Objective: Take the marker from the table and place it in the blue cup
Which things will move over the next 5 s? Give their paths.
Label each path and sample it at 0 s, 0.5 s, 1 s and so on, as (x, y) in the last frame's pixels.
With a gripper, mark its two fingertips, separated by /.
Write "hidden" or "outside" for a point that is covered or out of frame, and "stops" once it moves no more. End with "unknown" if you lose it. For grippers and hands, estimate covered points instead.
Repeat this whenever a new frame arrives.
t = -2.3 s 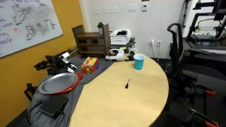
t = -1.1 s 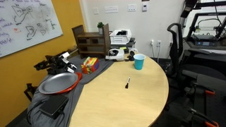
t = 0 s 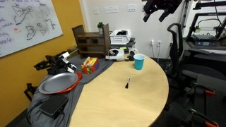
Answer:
gripper: (159, 20)/(145, 20) (159, 16)/(144, 14) (159, 24)/(144, 19) (152, 35)/(138, 28) (150, 46)/(137, 40) (147, 50)/(134, 46) (145, 53)/(133, 49) (146, 54)/(134, 50) (145, 62)/(133, 58) (141, 69)/(129, 64) (138, 74)/(127, 69)

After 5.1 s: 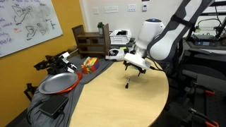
black and white marker: (128, 82) (128, 82) (128, 82) (128, 82) (128, 82) (128, 82) (128, 82) (127, 82) (126, 82) (124, 78) (123, 72)
gripper: (138, 75)/(126, 70) (137, 76)/(127, 71) (137, 78)/(126, 73) (137, 79)/(126, 75) (137, 81)/(126, 76) (135, 81)/(125, 77) (133, 81)/(124, 78) (131, 82)/(125, 80) (128, 81)/(127, 80) (126, 77)/(125, 77) (125, 69)/(123, 69)

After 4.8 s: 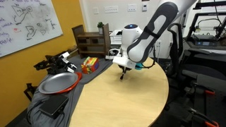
black and white marker: (123, 74) (123, 68) (123, 60) (124, 55) hidden hidden hidden hidden hidden hidden hidden
gripper: (125, 72)/(124, 72) (124, 65)/(123, 65) (124, 57)/(123, 56) (126, 49)/(124, 48) (132, 43)/(130, 43) (138, 43)/(137, 42) (142, 42)/(141, 41) (146, 42)/(145, 42) (148, 43)/(147, 42) (148, 44)/(147, 44) (146, 44)/(145, 44)

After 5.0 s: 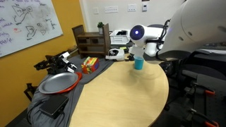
gripper: (146, 44)/(145, 44) (145, 45)/(144, 45) (142, 48)/(141, 47) (143, 49)/(139, 48) (145, 49)/(136, 46) (146, 45)/(136, 41) (145, 44)/(135, 40) (141, 44)/(132, 39) (134, 46)/(125, 40) (126, 50)/(118, 44) (122, 54)/(113, 47)

